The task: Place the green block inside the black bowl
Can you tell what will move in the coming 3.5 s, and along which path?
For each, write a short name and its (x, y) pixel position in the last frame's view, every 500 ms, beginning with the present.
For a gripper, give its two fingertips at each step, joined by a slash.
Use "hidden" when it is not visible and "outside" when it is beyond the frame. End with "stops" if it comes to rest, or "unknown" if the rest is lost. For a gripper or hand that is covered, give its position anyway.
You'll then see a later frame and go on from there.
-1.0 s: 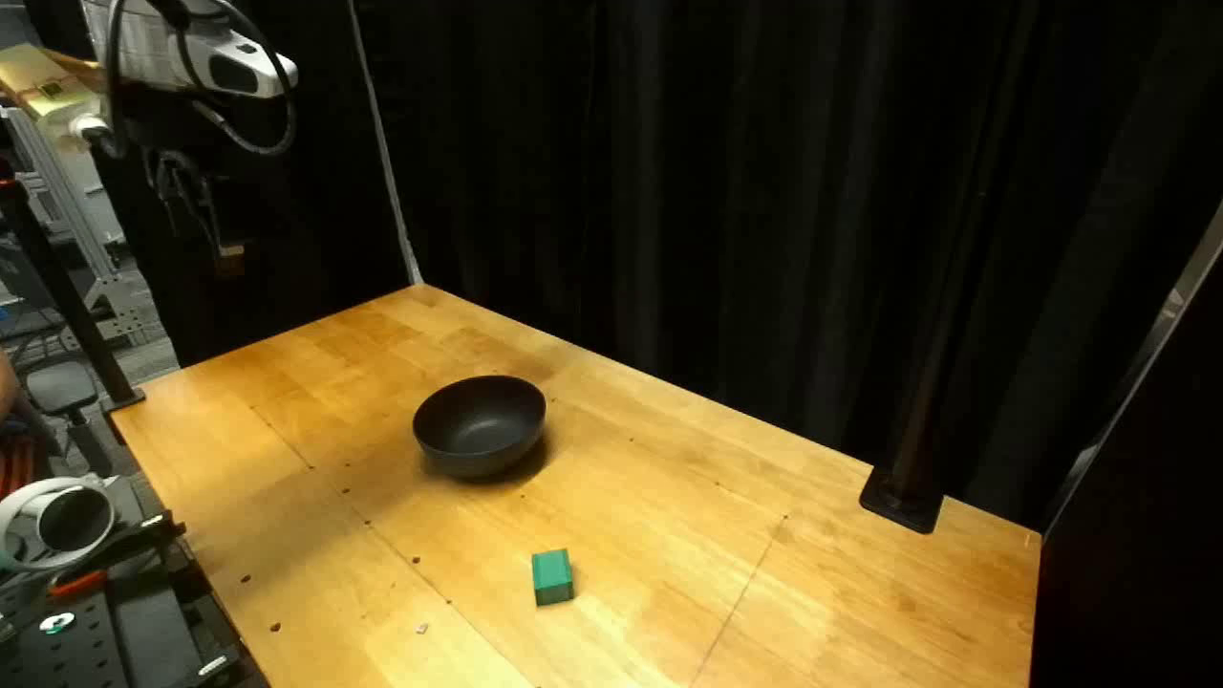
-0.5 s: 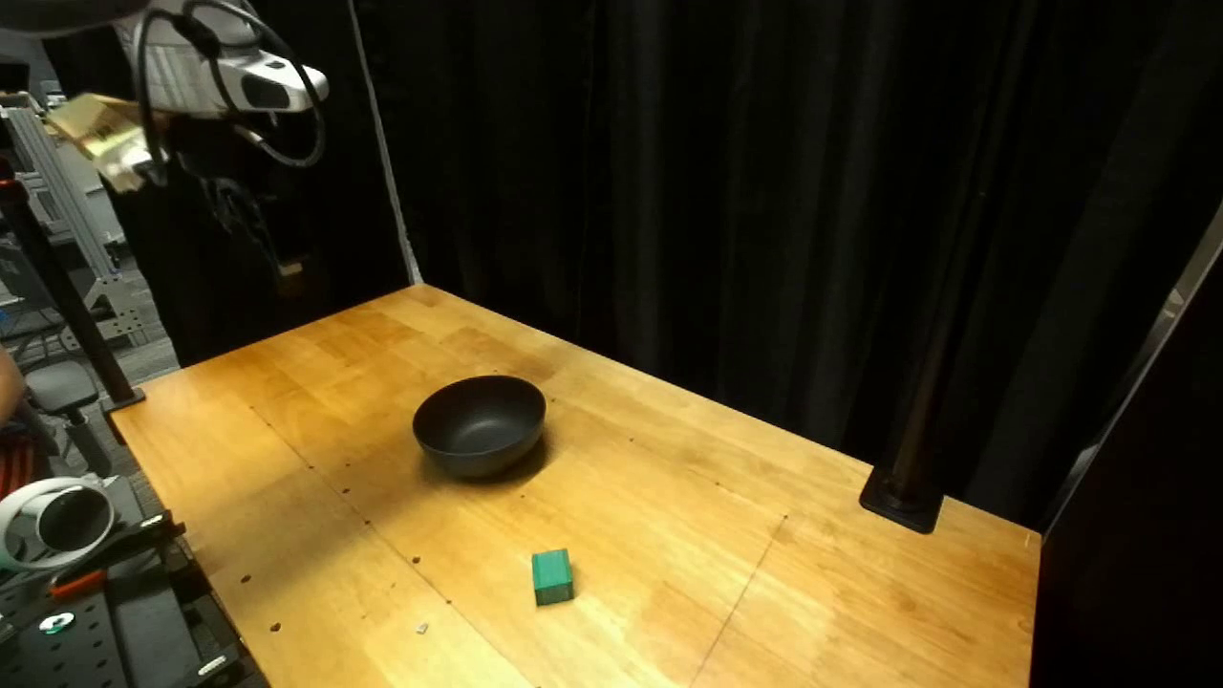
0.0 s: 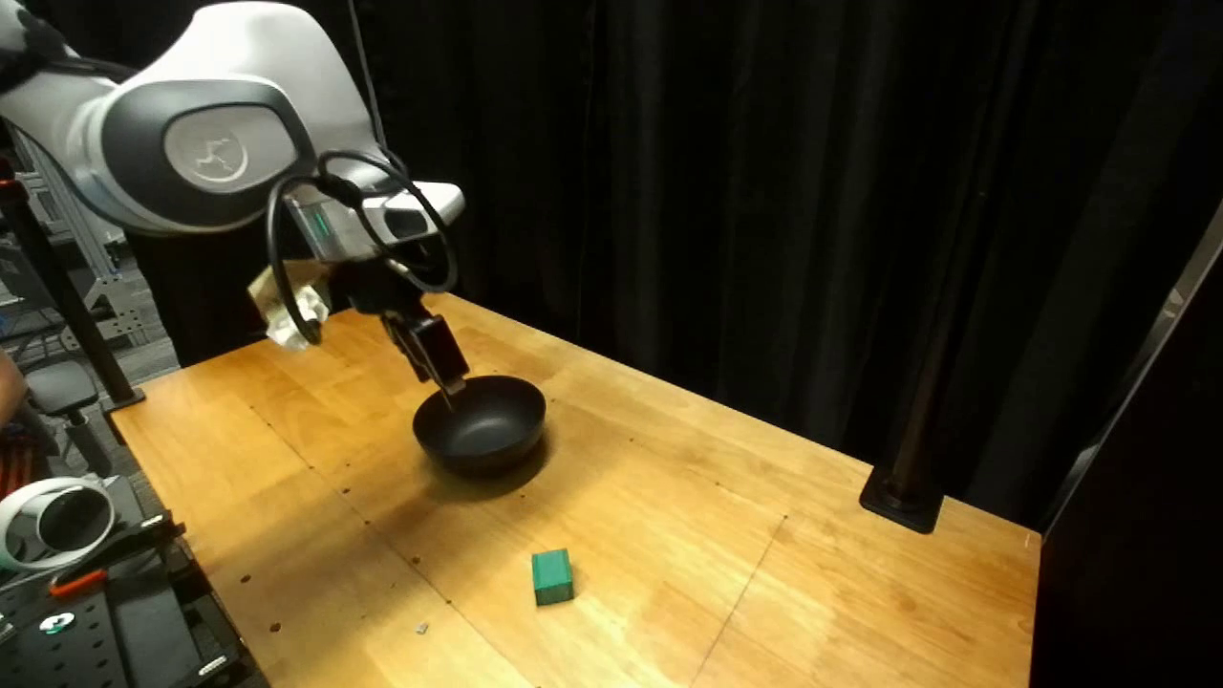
green block: (552, 577) (552, 577) (554, 577) (563, 579) (569, 586) (563, 573) (542, 474) (493, 409)
gripper: (465, 407)/(432, 381) (560, 519)/(540, 475) (542, 580)/(540, 527) (567, 586)/(568, 558) (564, 612)/(568, 556) (562, 615)/(566, 581) (560, 516)/(564, 485) (468, 389)/(478, 362)

